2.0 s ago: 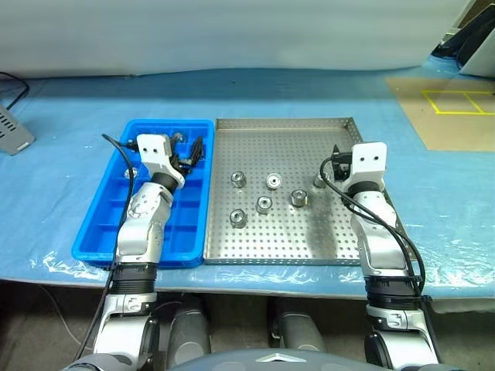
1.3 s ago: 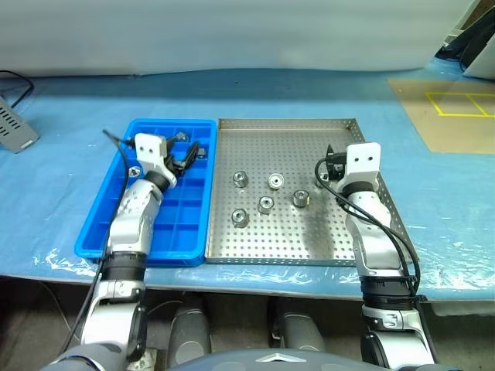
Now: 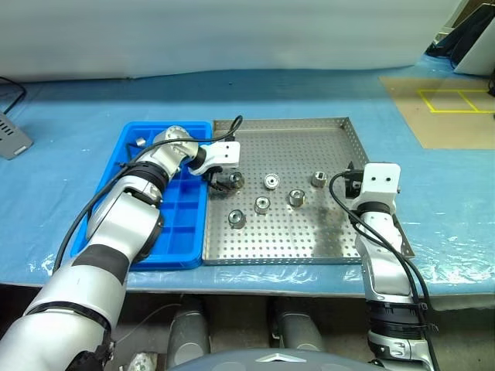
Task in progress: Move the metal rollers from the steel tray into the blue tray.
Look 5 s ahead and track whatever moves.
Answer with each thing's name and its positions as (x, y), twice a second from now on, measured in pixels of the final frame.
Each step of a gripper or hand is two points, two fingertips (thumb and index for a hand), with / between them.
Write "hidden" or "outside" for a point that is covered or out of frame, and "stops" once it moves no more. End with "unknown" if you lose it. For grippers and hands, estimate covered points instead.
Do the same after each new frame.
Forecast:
metal roller: (236, 180) (237, 180) (239, 183) (238, 181) (217, 169) (162, 175) (127, 198) (134, 191) (141, 193) (131, 198) hidden
metal roller: (237, 219) (236, 219) (234, 220) (233, 220) (229, 221) (237, 220) (251, 220) (254, 219) (254, 219) (249, 217) (231, 219)
metal roller: (262, 205) (261, 205) (260, 205) (258, 206) (255, 206) (263, 206) (279, 208) (282, 209) (283, 208) (276, 206) (257, 204)
metal roller: (296, 198) (295, 198) (294, 197) (292, 197) (289, 197) (297, 199) (312, 205) (315, 206) (316, 206) (312, 202) (290, 196)
metal roller: (271, 182) (270, 182) (268, 182) (267, 181) (262, 181) hidden hidden (293, 188) (295, 187) (287, 185) (265, 181)
metal roller: hidden hidden hidden (124, 178) hidden hidden (149, 165) (154, 162) (156, 161) hidden hidden
left gripper: (234, 172)/(230, 190) (240, 174)/(239, 188) (243, 176)/(243, 191) (242, 175)/(245, 191) (223, 162)/(225, 180) (167, 166)/(174, 184) (128, 190)/(142, 202) (131, 181)/(148, 191) (131, 176)/(155, 190) (216, 138)/(230, 169) (242, 193)/(230, 223)
right gripper: (351, 162)/(374, 164) (352, 162)/(375, 165) (351, 163)/(375, 166) (348, 161)/(373, 164) (318, 156)/(346, 152) (229, 171)/(241, 149) (199, 182)/(205, 156) (201, 180)/(206, 154) (210, 178)/(216, 153) (251, 169)/(263, 147) (290, 182)/(309, 166)

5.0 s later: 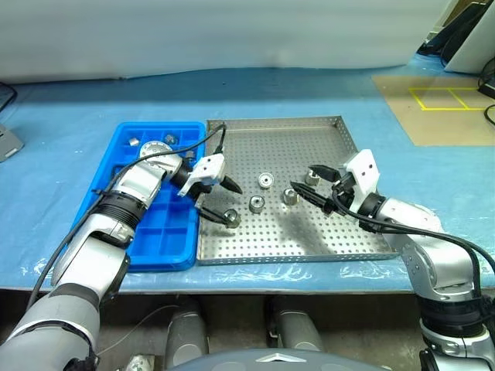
metal roller: hidden hidden (101, 216) (105, 214) (110, 211) (121, 206) hidden hidden (130, 199) (114, 209) (111, 212)
metal roller: (231, 219) (229, 219) (227, 220) (210, 202) (188, 181) (164, 172) (159, 176) (157, 180) (159, 185) (143, 189) (139, 192)
metal roller: (257, 204) (254, 204) (252, 205) (257, 205) (261, 206) (270, 207) (276, 208) (279, 209) (276, 207) (264, 206) (261, 206)
metal roller: (290, 196) (288, 196) (286, 196) (290, 197) (295, 199) (306, 201) (310, 204) (314, 205) (312, 204) (299, 200) (295, 199)
metal roller: (265, 181) (263, 181) (261, 181) hidden hidden hidden hidden (290, 187) (288, 185) (274, 182) (270, 182)
metal roller: (312, 177) (310, 177) (308, 177) hidden hidden hidden hidden hidden (339, 189) hidden (318, 179)
metal roller: hidden hidden (116, 180) hidden hidden hidden hidden (151, 163) hidden (130, 172) (125, 175)
left gripper: (242, 193)/(230, 223) (241, 202)/(230, 229) (240, 210)/(230, 234) (220, 194)/(217, 215) (196, 173)/(199, 190) (170, 162)/(178, 177) (160, 166)/(172, 179) (163, 162)/(178, 175) (212, 145)/(224, 166) (264, 187)/(269, 210) (272, 189)/(273, 219)
right gripper: (290, 182)/(309, 166) (292, 182)/(311, 167) (293, 182)/(314, 167) (271, 180)/(288, 162) (245, 177)/(258, 156) (219, 179)/(227, 155) (216, 180)/(221, 155) (218, 176)/(223, 152) (242, 161)/(254, 140) (274, 164)/(292, 148) (288, 165)/(308, 150)

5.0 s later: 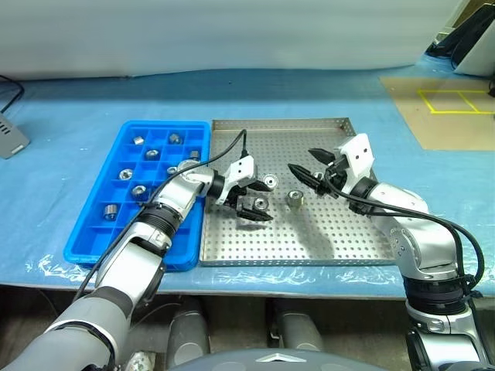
metal roller: (111, 212) (109, 214) (109, 214) (108, 214) (115, 209) (136, 197) (139, 194) (127, 201) (108, 213) (103, 216) (104, 216)
metal roller: (139, 192) (137, 193) (137, 193) hidden hidden (168, 180) (167, 179) (155, 184) (136, 193) hidden hidden
metal roller: (261, 206) (259, 204) (255, 195) (226, 173) (162, 188) (139, 216) (146, 222) hidden hidden hidden hidden
metal roller: (295, 199) (293, 198) (293, 198) (292, 199) (298, 201) (313, 207) (316, 207) (308, 204) (291, 198) stops
metal roller: (270, 182) (268, 182) (267, 182) (266, 182) hidden (296, 189) (294, 187) (284, 185) (266, 182) stops
metal roller: (125, 175) (123, 176) (123, 176) (121, 177) hidden (157, 161) (156, 161) (143, 166) (122, 176) (117, 178) (118, 178)
left gripper: (272, 189)/(273, 219) (267, 194)/(270, 220) (264, 190)/(267, 207) (239, 167)/(243, 183) (170, 178)/(182, 195) (146, 205)/(160, 217) (145, 182)/(164, 200) (194, 163)/(209, 184) (257, 159)/(266, 181) (265, 160)/(271, 183) (258, 166)/(262, 190)
right gripper: (288, 165)/(308, 150) (290, 164)/(310, 150) (289, 167)/(308, 152) (270, 170)/(287, 154) (225, 178)/(235, 157) (204, 188)/(209, 163) (209, 188)/(213, 163) (245, 182)/(254, 162) (280, 181)/(298, 165) (285, 192)/(305, 176) (283, 196)/(301, 180)

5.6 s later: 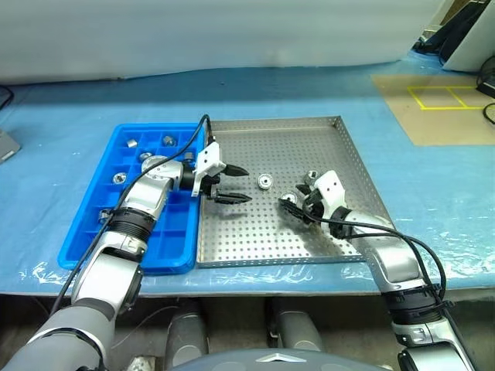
metal roller: (105, 216) (106, 216) (106, 214) (107, 213) hidden hidden hidden hidden hidden (116, 208) (132, 197)
metal roller: hidden hidden hidden (131, 235) (144, 226) (140, 227) (132, 232) (129, 234) (129, 234) (131, 233) (145, 224)
metal roller: (289, 200) (292, 199) (268, 177) (227, 166) (206, 182) (204, 187) (196, 188) (192, 189) (193, 189) (191, 189) hidden
metal roller: (265, 182) (266, 182) (265, 182) (265, 182) hidden hidden hidden (273, 180) (265, 169) (232, 157) (186, 179)
metal roller: (312, 178) (312, 177) hidden hidden (338, 188) hidden hidden (321, 180) (321, 180) hidden (339, 188)
metal roller: (119, 178) (121, 177) hidden hidden (147, 164) (142, 166) (133, 170) (130, 171) (131, 171) hidden (148, 163)
left gripper: (249, 174)/(252, 199) (249, 172)/(252, 197) (223, 167)/(230, 192) (184, 167)/(196, 192) (166, 174)/(182, 199) (186, 170)/(200, 194) (206, 168)/(217, 193) (211, 170)/(221, 194) (201, 171)/(211, 195) (172, 173)/(185, 197) (134, 189)/(151, 213)
right gripper: (279, 200)/(296, 185) (274, 199)/(288, 188) (248, 180)/(259, 169) (207, 173)/(215, 160) (189, 189)/(196, 171) (210, 184)/(221, 164) (242, 178)/(256, 163) (257, 180)/(271, 168) (251, 174)/(262, 162) (219, 164)/(230, 149) (176, 191)/(184, 172)

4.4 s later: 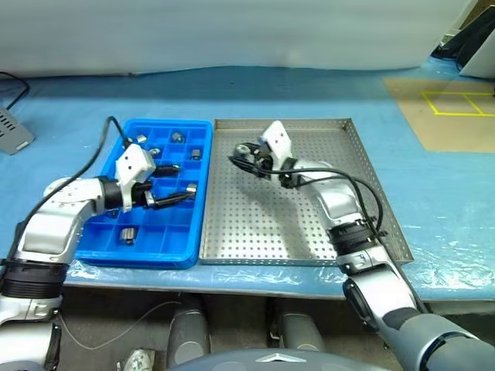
metal roller: (112, 211) (130, 198) (138, 193) hidden hidden hidden hidden hidden hidden (118, 206) hidden
metal roller: hidden (158, 182) (166, 179) hidden hidden hidden hidden hidden hidden (147, 188) (163, 180)
metal roller: (128, 235) (143, 225) (152, 221) (143, 226) (134, 231) (126, 236) (128, 235) (130, 233) (127, 235) (133, 232) (148, 222)
metal roller: (191, 189) hidden hidden hidden hidden hidden (191, 189) (193, 189) (191, 189) (196, 189) (212, 185)
metal roller: (243, 151) (189, 179) (173, 183) (169, 201) (163, 210) (158, 217) (161, 216) (162, 215) (160, 216) (166, 213) (181, 206)
metal roller: hidden (337, 187) (346, 191) (337, 188) (326, 183) (316, 180) (319, 179) (321, 178) (297, 164) (231, 171) (209, 202)
metal roller: hidden (146, 164) (155, 160) hidden hidden hidden hidden hidden hidden hidden (152, 162)
left gripper: (181, 169)/(193, 193) (135, 188)/(151, 213) (134, 192)/(154, 216) (157, 180)/(173, 203) (191, 170)/(203, 194) (223, 162)/(231, 186) (223, 165)/(231, 189) (218, 169)/(227, 192) (212, 165)/(220, 189) (178, 165)/(188, 189) (160, 189)/(176, 214)
right gripper: (229, 158)/(241, 144) (179, 189)/(186, 171) (165, 196)/(173, 175) (206, 187)/(218, 169) (255, 163)/(272, 148) (295, 150)/(317, 138) (303, 179)/(321, 167) (302, 176)/(319, 169) (278, 163)/(291, 156) (213, 179)/(218, 163) (191, 213)/(194, 197)

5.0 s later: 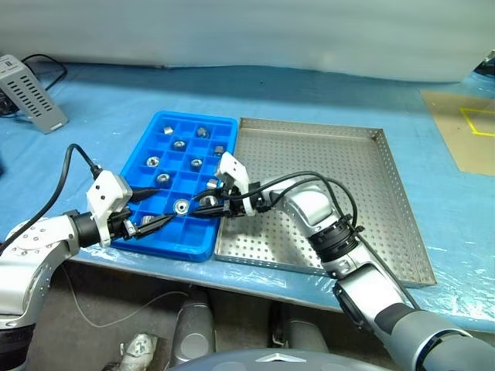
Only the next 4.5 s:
metal roller: (163, 180) (168, 179) (168, 179) hidden (237, 148) (236, 190) (243, 188) (244, 188) (241, 189) (207, 158)
metal roller: (148, 222) (152, 220) hidden (149, 222) (146, 223) hidden (135, 230) stops
metal roller: (212, 185) hidden hidden hidden (205, 186) (196, 189) (199, 188) stops
metal roller: (181, 206) (185, 206) (183, 205) (181, 206) (174, 209) (166, 213) (169, 212) stops
metal roller: (209, 202) (192, 220) (197, 237) (196, 236) (191, 236) (182, 241) stops
left gripper: (160, 189)/(176, 214) (169, 185)/(184, 212) (188, 176)/(203, 203) (202, 165)/(218, 190) (218, 159)/(232, 182) (230, 151)/(243, 175) (210, 146)/(224, 169) (201, 146)/(216, 170) (178, 149)/(193, 175) (135, 134)/(155, 157)
right gripper: (191, 213)/(194, 197) (172, 233)/(179, 213) (179, 222)/(187, 197) (210, 198)/(220, 178) (233, 188)/(248, 172) (244, 187)/(261, 174) (228, 184)/(245, 171) (230, 195)/(247, 180) (228, 192)/(241, 181) (196, 162)/(204, 148)
human hand: outside (11, 195)/(31, 194) (149, 173)/(169, 167) (188, 160)/(197, 150) (219, 140)/(226, 125) (179, 144)/(192, 129) outside outside outside outside

